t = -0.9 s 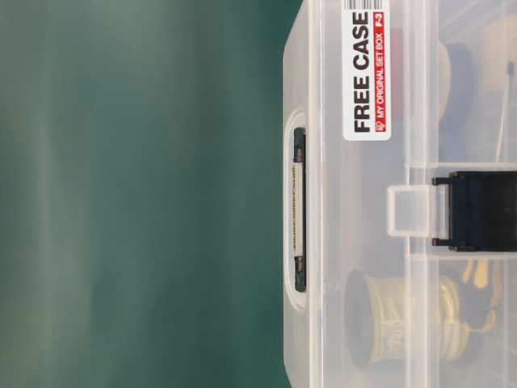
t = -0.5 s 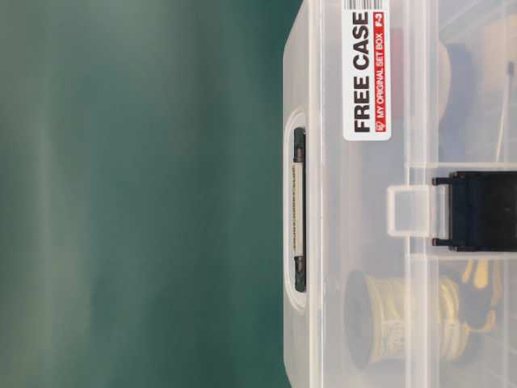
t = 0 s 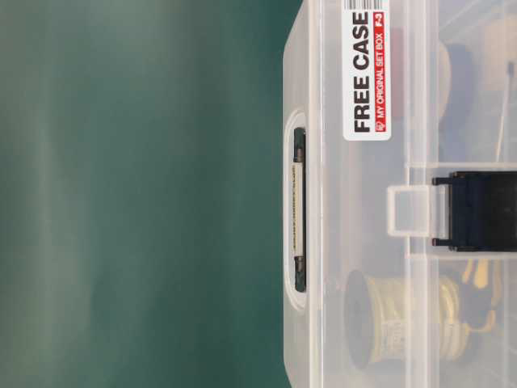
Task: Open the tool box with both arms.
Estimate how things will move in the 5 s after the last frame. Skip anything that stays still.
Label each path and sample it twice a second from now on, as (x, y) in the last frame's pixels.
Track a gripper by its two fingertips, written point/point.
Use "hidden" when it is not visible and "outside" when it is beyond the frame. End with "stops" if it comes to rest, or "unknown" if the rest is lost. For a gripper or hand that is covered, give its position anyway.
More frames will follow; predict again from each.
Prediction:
clear plastic toolbox lid: (347, 209) (347, 209) (347, 208) (347, 208) (343, 207) (303, 206) (268, 205) (254, 205) (249, 205) (254, 206) (258, 207)
right gripper: outside outside outside outside outside outside outside (217, 16)/(225, 14) (213, 31)/(221, 28) (217, 44)/(225, 42) (222, 50)/(229, 48)

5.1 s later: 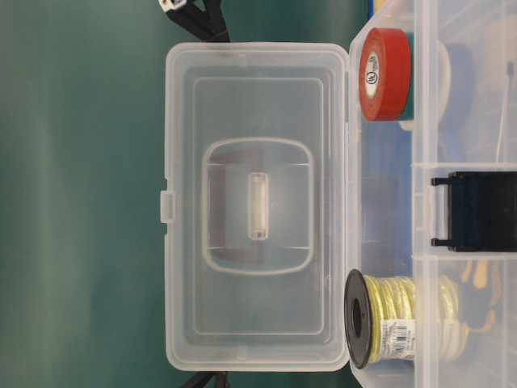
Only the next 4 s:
clear plastic toolbox lid: (258, 207) (265, 207) (275, 207) (284, 207) stops
left gripper: (218, 366)/(223, 367) (231, 360)/(237, 361) outside outside outside outside outside outside outside

